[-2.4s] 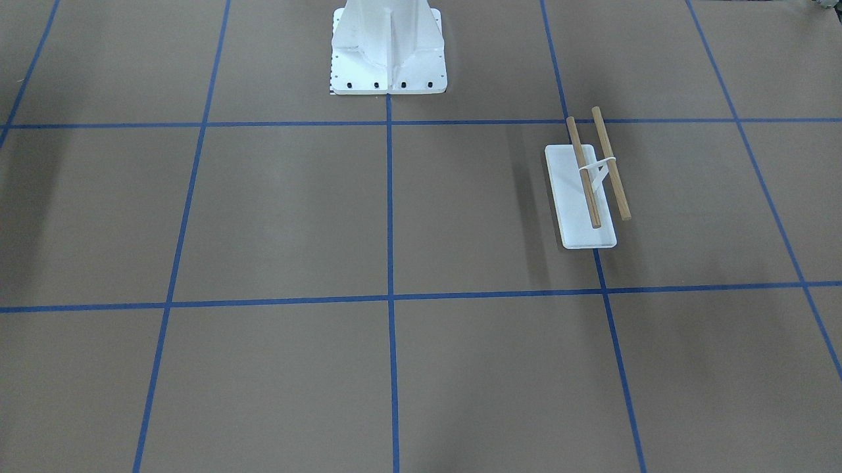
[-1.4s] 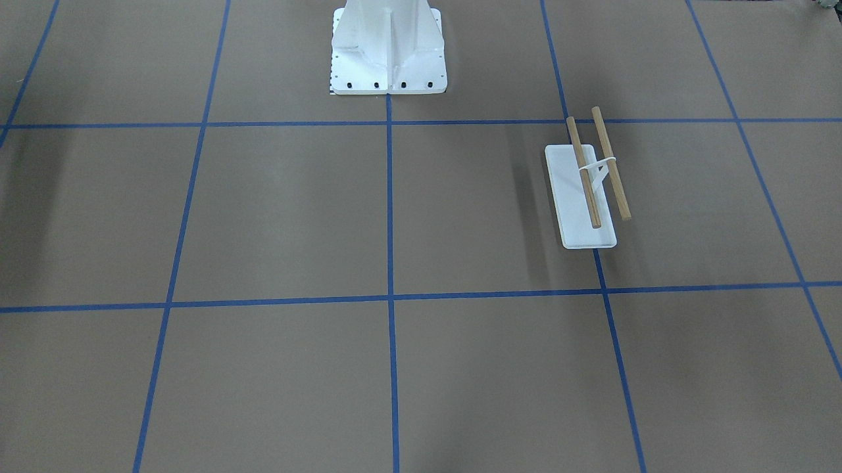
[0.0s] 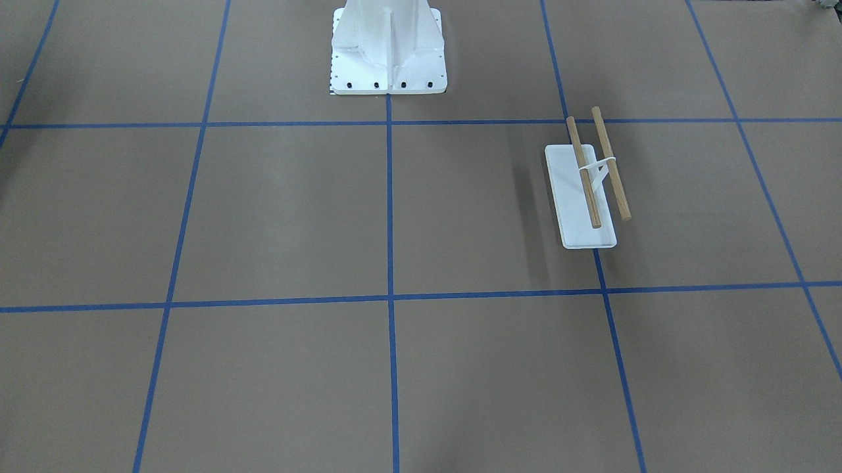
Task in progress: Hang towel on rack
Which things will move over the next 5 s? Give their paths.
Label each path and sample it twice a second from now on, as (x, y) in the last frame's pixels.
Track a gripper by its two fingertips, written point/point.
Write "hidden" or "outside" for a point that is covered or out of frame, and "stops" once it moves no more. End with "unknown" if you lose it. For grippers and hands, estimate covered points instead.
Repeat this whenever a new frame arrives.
blue towel: hidden hidden hidden hidden hidden hidden hidden hidden (93, 272) (235, 255) (340, 237)
robot's left gripper: outside outside outside outside outside outside outside outside outside/(828, 141) (769, 188)/(724, 139) (629, 187)/(597, 136)
robot's right gripper: outside outside outside outside outside outside outside outside (70, 268)/(66, 271) (227, 246)/(225, 250) (350, 220)/(349, 223)

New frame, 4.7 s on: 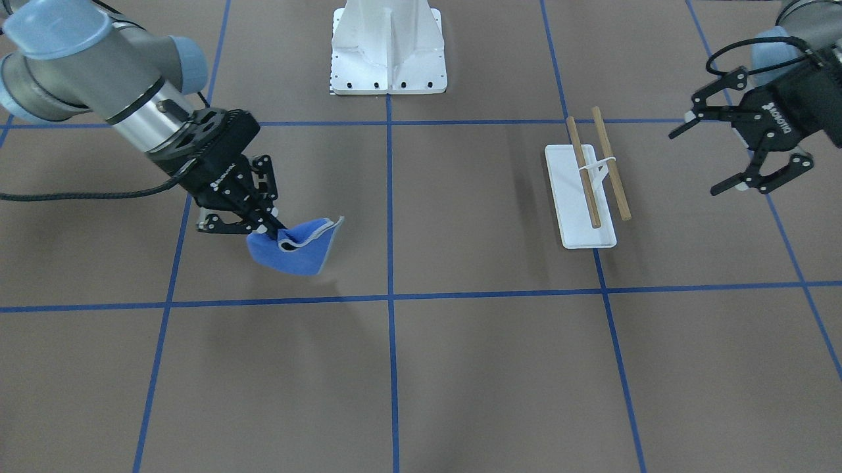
blue towel: (296, 248) (374, 228) (418, 213) (442, 202) (451, 202) (459, 202) (462, 202) (461, 201) (509, 202) (523, 202) (551, 203)
robot's left gripper: (710, 190)/(671, 139) (591, 187)/(563, 136) (559, 198)/(533, 148) (537, 194)/(513, 147) (523, 190)/(503, 151) (516, 186)/(501, 157) (503, 171)/(500, 165) (504, 169)/(503, 168) (511, 169)/(510, 168) (529, 171)/(528, 170) (555, 174)/(554, 174)
robot's right gripper: (284, 234)/(282, 237) (383, 209)/(382, 212) (431, 184)/(430, 187) (456, 183)/(455, 184) (467, 179)/(466, 181) (470, 178)/(468, 180) (469, 179)/(468, 181) (470, 175)/(465, 181) (464, 142)/(430, 172) (366, 198)/(315, 232) (235, 251)/(172, 276)

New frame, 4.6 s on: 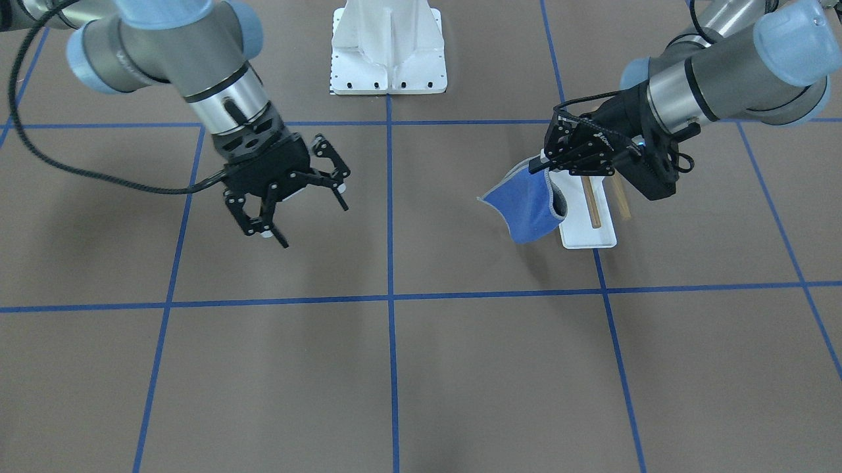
blue towel: (525, 202) (556, 203) (582, 203) (598, 202) (612, 201) (606, 203) (600, 205) stops
robot's left gripper: (532, 171)/(531, 170) (562, 174)/(561, 174) (608, 162)/(607, 162) (646, 171)/(645, 171) (663, 173)/(662, 172) (701, 172)/(684, 159) (781, 193)/(752, 176) outside outside outside outside
robot's right gripper: (346, 208)/(293, 241) (215, 259)/(150, 282) (88, 291)/(15, 307) outside outside outside outside outside outside stops

